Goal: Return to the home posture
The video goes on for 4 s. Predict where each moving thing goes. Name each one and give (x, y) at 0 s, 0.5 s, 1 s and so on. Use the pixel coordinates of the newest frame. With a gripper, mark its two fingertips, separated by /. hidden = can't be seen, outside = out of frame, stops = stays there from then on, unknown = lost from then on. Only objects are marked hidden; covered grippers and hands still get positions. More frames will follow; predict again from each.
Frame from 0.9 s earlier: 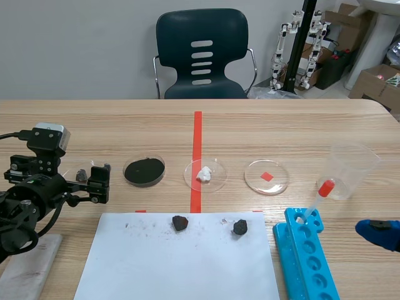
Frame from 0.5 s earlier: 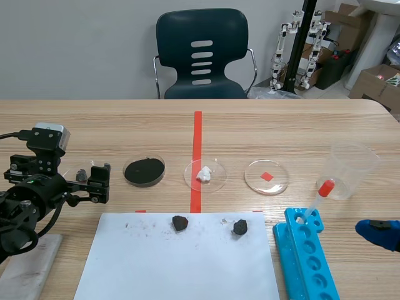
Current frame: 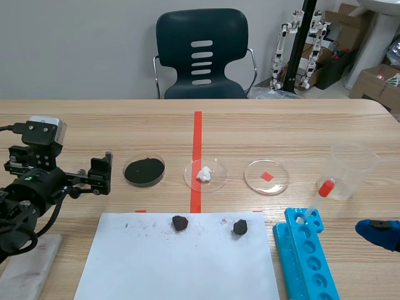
robot's left gripper: (63, 150)/(107, 156) (44, 160)/(97, 179) (13, 215)/(79, 248) (11, 228)/(80, 275) stops

